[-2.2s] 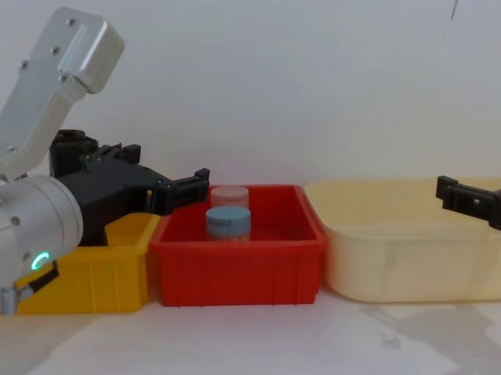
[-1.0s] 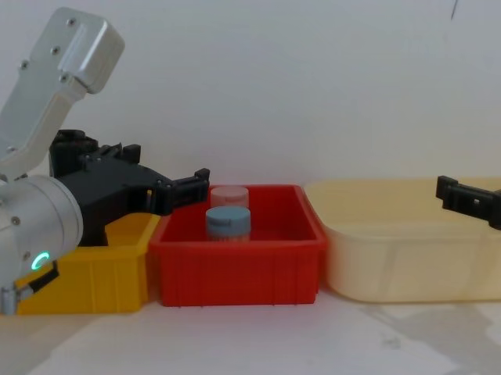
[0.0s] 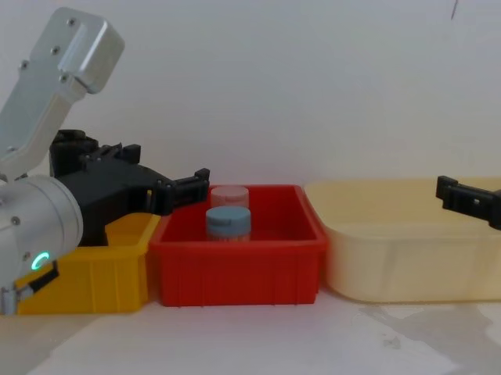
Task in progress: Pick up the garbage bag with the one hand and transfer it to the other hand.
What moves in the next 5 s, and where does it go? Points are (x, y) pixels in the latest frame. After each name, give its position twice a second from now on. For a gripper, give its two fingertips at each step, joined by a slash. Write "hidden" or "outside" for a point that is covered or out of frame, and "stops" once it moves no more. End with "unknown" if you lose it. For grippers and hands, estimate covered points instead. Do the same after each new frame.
left gripper: (204, 185)/(135, 155) (204, 185)/(135, 155) (204, 185)/(135, 155) (204, 185)/(135, 155) (204, 185)/(135, 155) (204, 185)/(135, 155) (204, 185)/(135, 155) (209, 177)/(139, 148) (198, 162)/(131, 137) (165, 139)/(104, 119) (132, 115)/(77, 102)
right gripper: (441, 189)/(499, 172) (441, 189)/(499, 172) (441, 189)/(499, 172) (441, 189)/(499, 172) (441, 189)/(499, 172) (441, 189)/(499, 172) (441, 189)/(499, 172) (436, 187)/(499, 170) (413, 179)/(475, 165) (363, 163)/(409, 155) (313, 146)/(343, 145)

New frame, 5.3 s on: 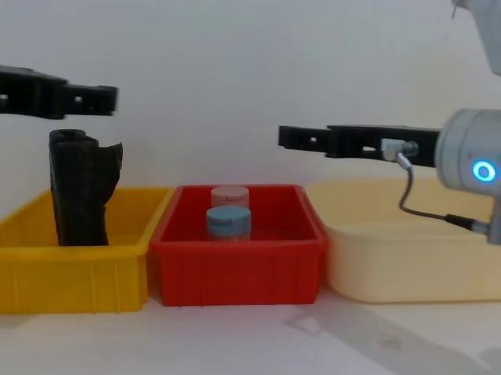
left gripper: (113, 101)/(61, 91) (97, 117)/(46, 110) (81, 133)/(31, 128) (66, 149)/(16, 146) (103, 156)/(51, 152) (116, 159)/(63, 155) (121, 162)/(67, 157) stops
right gripper: (283, 137)/(304, 138) (269, 140)/(288, 141) (254, 143)/(271, 144) (240, 146)/(255, 146) (245, 142)/(260, 143) (248, 144)/(263, 144) (240, 154)/(255, 153) (204, 174)/(219, 170) (202, 187)/(217, 181) (201, 199)/(215, 192) (199, 210)/(214, 203)

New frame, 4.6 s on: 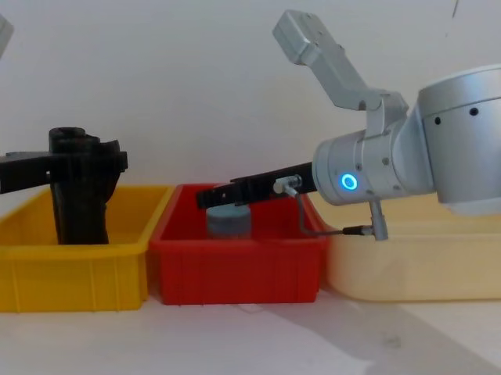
left gripper: (124, 162)/(70, 157) (124, 162)/(70, 157) (124, 162)/(70, 157) (124, 162)/(70, 157) (124, 162)/(70, 157) (116, 162)/(76, 158) (111, 161)/(80, 158) stops
right gripper: (200, 201)/(214, 194) (199, 211)/(214, 204) (200, 219)/(215, 211) (202, 226)/(216, 217) (208, 225)/(216, 219) stops

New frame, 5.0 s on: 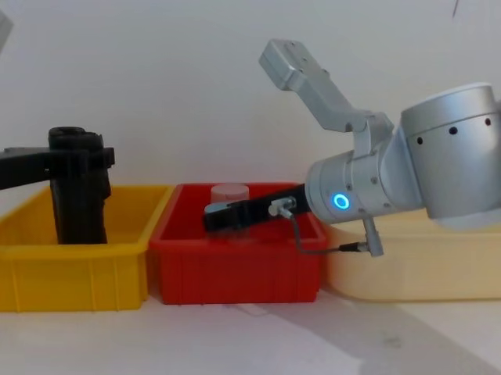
black garbage bag roll: (81, 209) (71, 144) (86, 68) (129, 15) (184, 5) (227, 20) (255, 41) (284, 35) (306, 37) (318, 42) (326, 45)
toothpick jar with blue lid: (226, 239) (218, 178) (249, 111) (303, 68) (355, 58) (391, 69) (424, 102) (444, 121) (443, 154) (434, 195) (428, 220)
left gripper: (110, 157)/(79, 154) (102, 92)/(69, 91) outside outside outside outside (271, 0)/(247, 0) (298, 0)/(277, 0) (318, 0)/(299, 0) (330, 0)/(311, 0) (337, 0)/(319, 0)
right gripper: (207, 223)/(214, 217) (198, 158)/(207, 154) (230, 89)/(240, 88) (285, 48)/(296, 47) (336, 40)/(348, 39) (371, 51)/(384, 50) (402, 84)/(417, 82) (421, 104)/(436, 101) (420, 116)/(443, 111) (411, 122)/(447, 114) (393, 116)/(434, 108)

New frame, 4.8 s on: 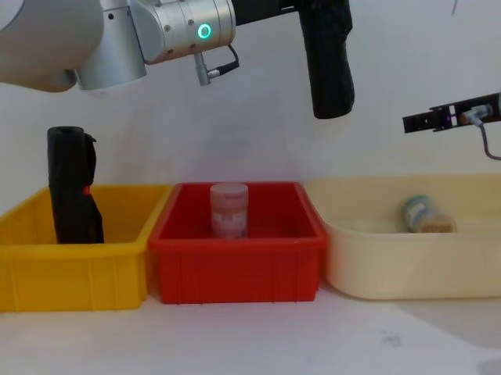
black garbage bag roll: (326, 45) (326, 45) (327, 45) (327, 45) (327, 45) (327, 45) (327, 45) (325, 46) (325, 46) (331, 45) (370, 47)
right gripper: (406, 125)/(449, 116) (373, 104)/(411, 97) (339, 82)/(373, 79) (310, 69)/(344, 68) (296, 69)/(333, 68) (293, 68)/(332, 67) (293, 63)/(332, 63) (296, 62)/(329, 61) (296, 61)/(327, 60) (302, 60)/(333, 60) (341, 62)/(372, 61)

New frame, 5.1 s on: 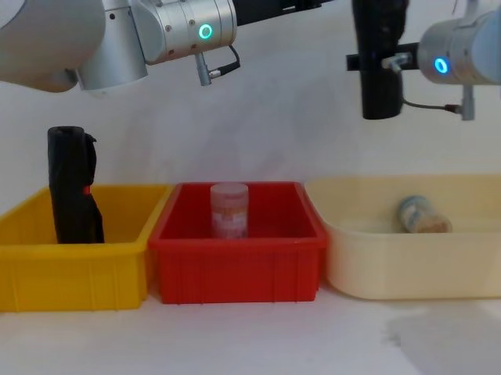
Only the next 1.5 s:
black garbage bag roll: (380, 47) (449, 72) (498, 209) (490, 230)
toothpick jar with blue lid: (424, 220) (424, 220) (421, 220) (407, 220)
right gripper: (350, 63)/(381, 62) (416, 87)/(449, 85) (444, 112)/(496, 105) (454, 120)/(499, 112)

